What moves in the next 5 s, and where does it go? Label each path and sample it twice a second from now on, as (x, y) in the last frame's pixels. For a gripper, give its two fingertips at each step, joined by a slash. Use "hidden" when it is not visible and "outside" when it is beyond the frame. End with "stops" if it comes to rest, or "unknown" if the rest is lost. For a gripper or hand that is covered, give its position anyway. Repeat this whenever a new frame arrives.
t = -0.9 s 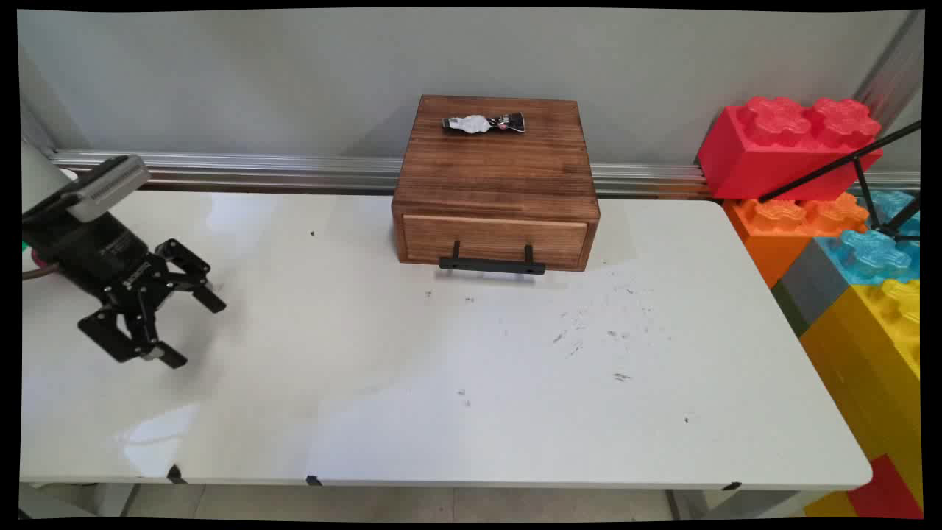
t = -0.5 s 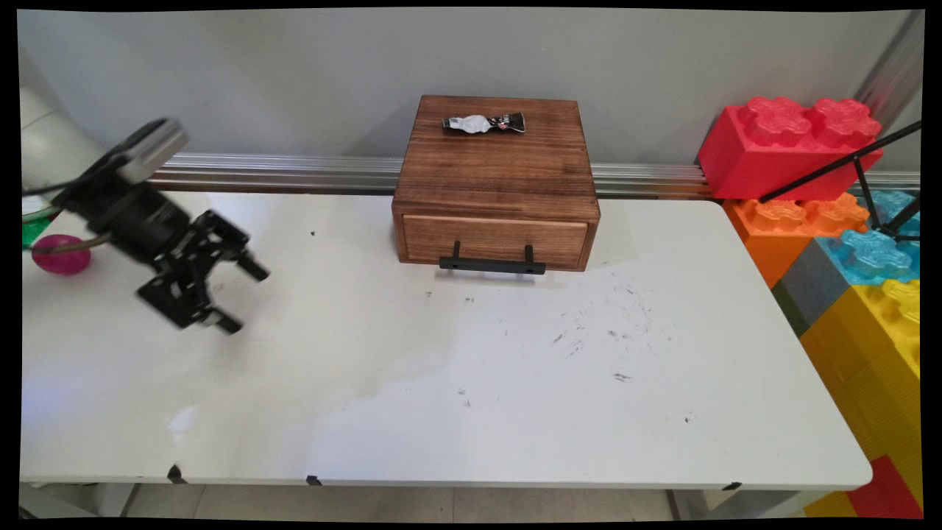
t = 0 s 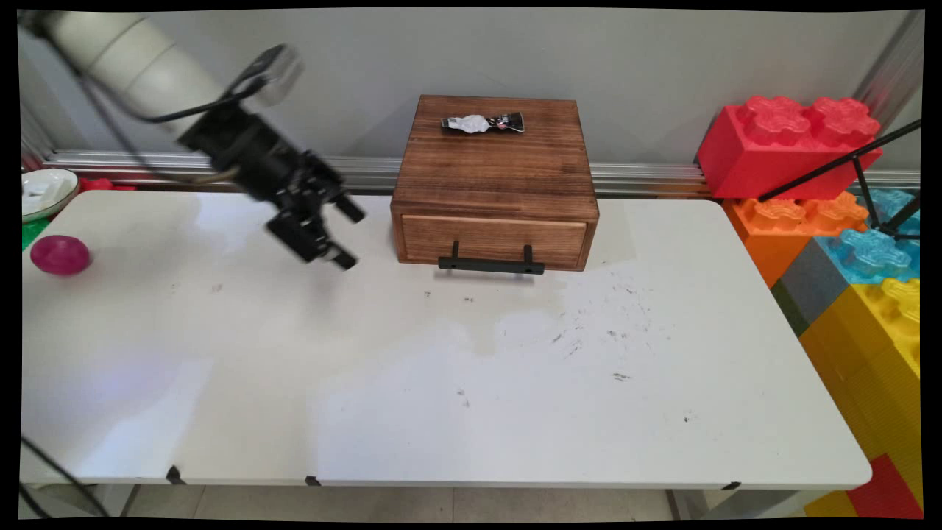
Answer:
black robot gripper: (361, 216)/(352, 265) (421, 209)/(418, 258) (441, 220)/(439, 268) (457, 231)/(456, 280) (472, 242)/(472, 291) (481, 246)/(481, 295) (487, 253)/(487, 302) (489, 257)/(489, 306) (489, 264)/(489, 313) (489, 270)/(490, 320) (488, 284)/(489, 336)

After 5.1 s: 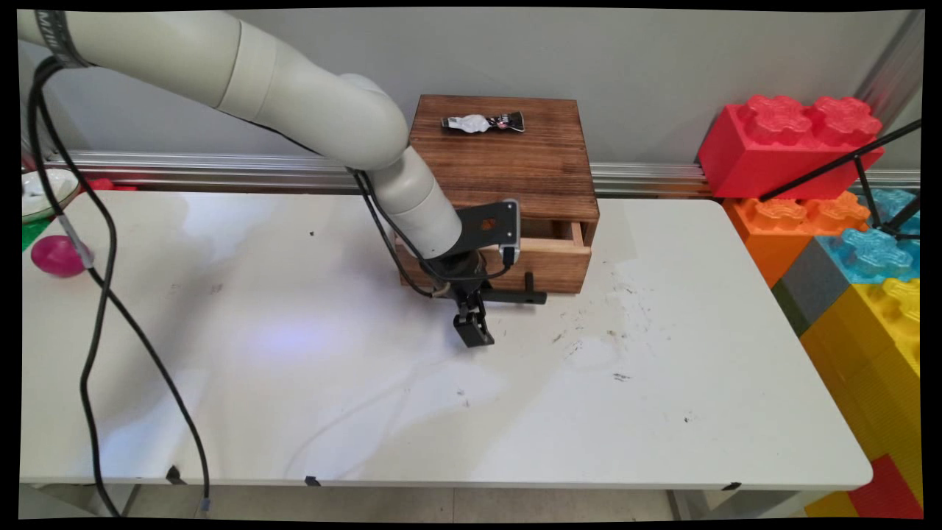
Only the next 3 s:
wooden drawer with black handle: (496, 208) (496, 224) (496, 245) (496, 264) (496, 281) (496, 294) (496, 300)
small blue box: hidden (492, 221) (490, 238) (490, 255) (490, 270) (490, 281) (490, 287)
orange snack packet: (489, 230) (489, 248) (489, 268) (488, 287) (487, 305) (487, 317) (487, 324)
black robot gripper: (487, 289)/(489, 342) (484, 311)/(487, 366) (481, 338)/(483, 398) (476, 364)/(477, 427) (473, 387)/(473, 454) (472, 405)/(472, 476) (471, 415)/(471, 487)

